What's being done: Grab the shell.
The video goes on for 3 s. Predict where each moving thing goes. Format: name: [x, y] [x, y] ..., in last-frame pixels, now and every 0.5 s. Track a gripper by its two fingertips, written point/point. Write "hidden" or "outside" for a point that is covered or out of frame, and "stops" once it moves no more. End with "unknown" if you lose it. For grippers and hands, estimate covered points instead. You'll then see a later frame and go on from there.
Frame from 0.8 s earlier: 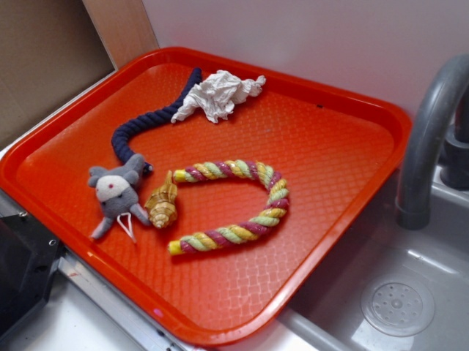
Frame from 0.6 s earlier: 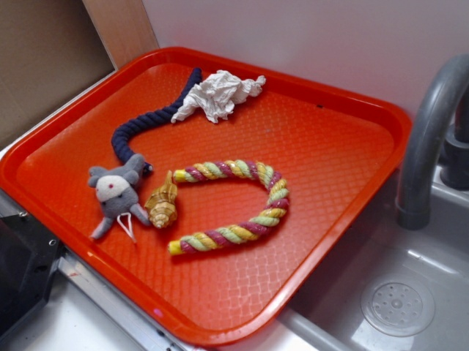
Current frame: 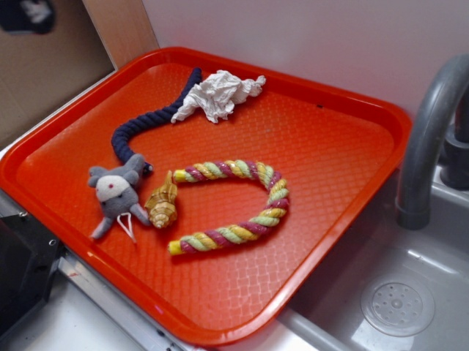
tan spiral seashell: [162, 203] [162, 203] [162, 203] [162, 203] [166, 203] [165, 204] [150, 185]
gray plush bunny: [118, 195] [118, 195] [118, 195] [118, 195] [119, 195] [113, 195] [98, 191]
robot's right gripper: outside/[40, 4] [69, 76]/[135, 61] [116, 130]/[178, 123] [135, 165]/[194, 166] [148, 182]/[204, 187] [162, 190]/[204, 195] [152, 183]/[191, 186]

